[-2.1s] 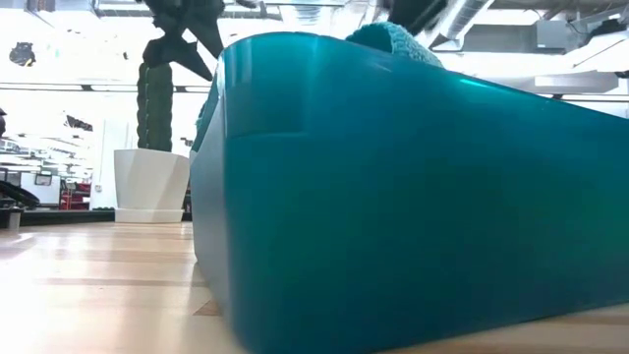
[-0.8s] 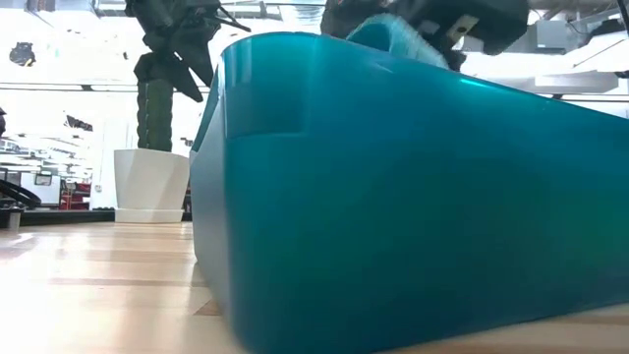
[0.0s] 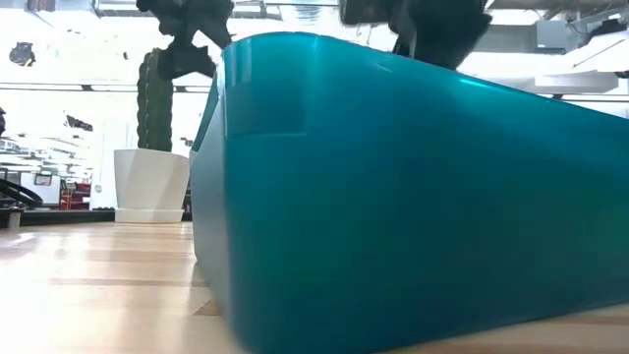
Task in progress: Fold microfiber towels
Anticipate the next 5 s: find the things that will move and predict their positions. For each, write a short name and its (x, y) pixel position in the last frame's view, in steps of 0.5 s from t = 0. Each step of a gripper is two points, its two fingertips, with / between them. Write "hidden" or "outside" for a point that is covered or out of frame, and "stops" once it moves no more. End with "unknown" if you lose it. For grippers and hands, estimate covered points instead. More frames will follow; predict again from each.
light blue microfiber towel: (336, 123) (328, 111) (320, 99) (322, 99) (326, 102) stops
left gripper: (228, 87)/(244, 67) (250, 116)/(269, 100) (271, 146)/(295, 134) (292, 154)/(314, 148) (292, 147)/(309, 142) (290, 134)/(305, 130) (298, 138)/(311, 135) (307, 154)/(318, 153) (315, 166)/(325, 166) (320, 161)/(330, 161) (321, 144)/(331, 144)
right gripper: (408, 128)/(428, 130) (463, 150)/(487, 153) (518, 173)/(546, 176) (529, 194)/(555, 197) (497, 202)/(514, 204) (476, 181)/(486, 183) (450, 165)/(459, 167) (413, 161)/(421, 163) (382, 156)/(390, 158) (380, 155)/(387, 157) (389, 172)/(397, 174)

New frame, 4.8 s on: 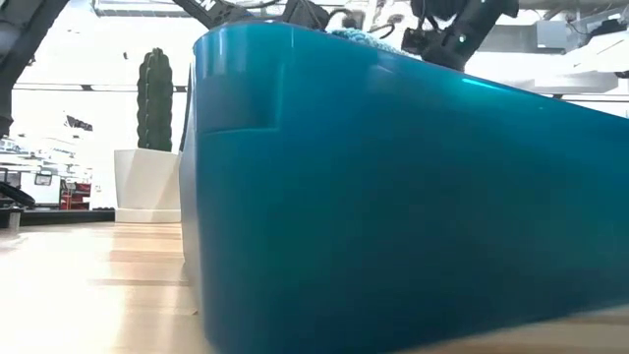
left gripper: (322, 157)/(332, 157) (319, 123)/(329, 123) (324, 129)/(332, 129) (324, 133)/(332, 133) (322, 133)/(330, 133) (309, 131)/(316, 131) (284, 125)/(292, 125) (279, 138)/(287, 138) (273, 153)/(281, 153) (260, 181)/(268, 181) (260, 188)/(268, 188)
right gripper: (383, 162)/(391, 164) (398, 187)/(406, 189) (374, 202)/(391, 204) (358, 202)/(382, 204) (353, 197)/(377, 199) (349, 172)/(374, 175) (350, 152)/(374, 157) (358, 149)/(379, 154) (371, 149)/(390, 154) (406, 156)/(425, 161) (413, 193)/(436, 195)

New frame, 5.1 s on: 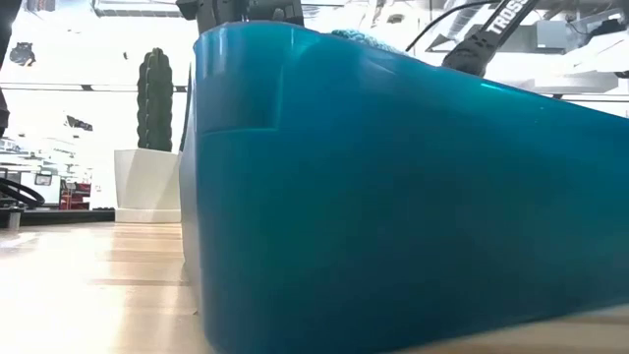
left gripper: (260, 189)/(268, 189) (260, 189)/(268, 189) (260, 189)/(268, 189) (260, 189)/(268, 189) (259, 189)/(269, 189) (254, 189)/(270, 189) (249, 196)/(276, 196) (255, 213)/(285, 213) (255, 222)/(285, 222) (256, 225)/(282, 225) (257, 226)/(270, 226)
right gripper: (413, 202)/(437, 204) (407, 207)/(429, 209) (400, 212)/(421, 214) (407, 214)/(424, 216) (403, 212)/(416, 214) (397, 204)/(411, 206) (399, 213)/(420, 215) (383, 219)/(411, 221) (383, 224)/(411, 226) (383, 224)/(408, 226) (386, 222)/(399, 224)

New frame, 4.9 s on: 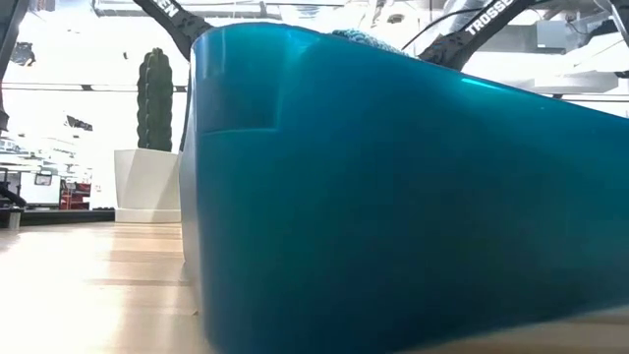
left gripper: (258, 226)/(273, 226) (253, 226)/(261, 226) (235, 224)/(243, 224) (229, 223)/(238, 223) (225, 215)/(239, 213) (220, 210)/(245, 202) (212, 220)/(239, 211) (204, 229)/(233, 220) (205, 232)/(230, 224) (212, 231)/(225, 227) (221, 229)/(231, 226)
right gripper: (383, 222)/(398, 224) (396, 223)/(404, 224) (418, 224)/(426, 226) (421, 222)/(430, 224) (412, 210)/(428, 211) (407, 215)/(434, 217) (403, 205)/(430, 208) (399, 194)/(426, 199) (413, 206)/(438, 210) (432, 220)/(453, 223) (432, 222)/(449, 224)

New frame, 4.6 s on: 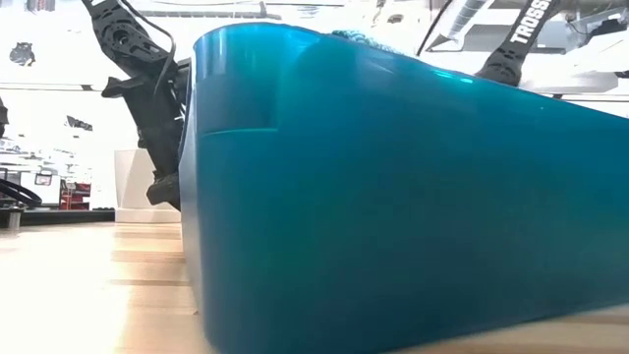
left gripper: (214, 231)/(224, 228) (224, 228)/(233, 225) (233, 224)/(242, 222) (241, 221)/(249, 219) (243, 221)/(251, 219) (245, 221)/(252, 219) (247, 213)/(255, 211) (249, 196)/(257, 194) (242, 192)/(251, 189) (234, 192)/(250, 188) (234, 197)/(255, 192)
right gripper: (437, 224)/(457, 226) (430, 221)/(446, 223) (423, 217)/(435, 219) (416, 213)/(423, 215) (405, 209)/(413, 211) (395, 204)/(402, 206) (386, 202)/(394, 204) (381, 202)/(389, 204) (379, 203)/(388, 205) (366, 211)/(381, 213) (359, 195)/(380, 199)

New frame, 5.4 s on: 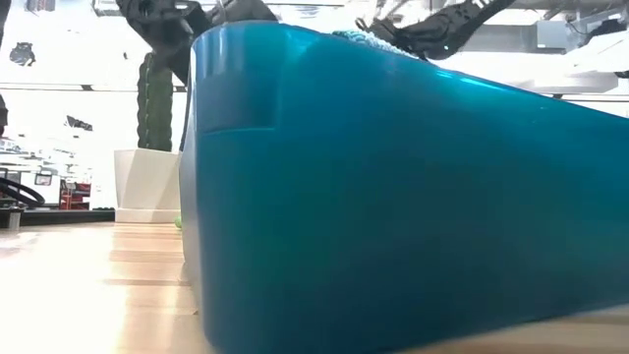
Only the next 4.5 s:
left gripper: (234, 202)/(259, 195) (226, 214)/(254, 207) (222, 219)/(249, 213) (217, 222)/(244, 214) (216, 232)/(241, 227) (225, 232)/(237, 228) (226, 223)/(234, 220) (222, 208)/(230, 205) (216, 198)/(224, 195) (208, 197)/(216, 194)
right gripper: (354, 182)/(378, 187) (378, 217)/(404, 219) (378, 224)/(404, 226) (378, 224)/(402, 226) (379, 224)/(399, 226) (384, 224)/(395, 226) (382, 219)/(390, 221) (377, 210)/(385, 212) (371, 203)/(379, 205) (366, 199)/(374, 201)

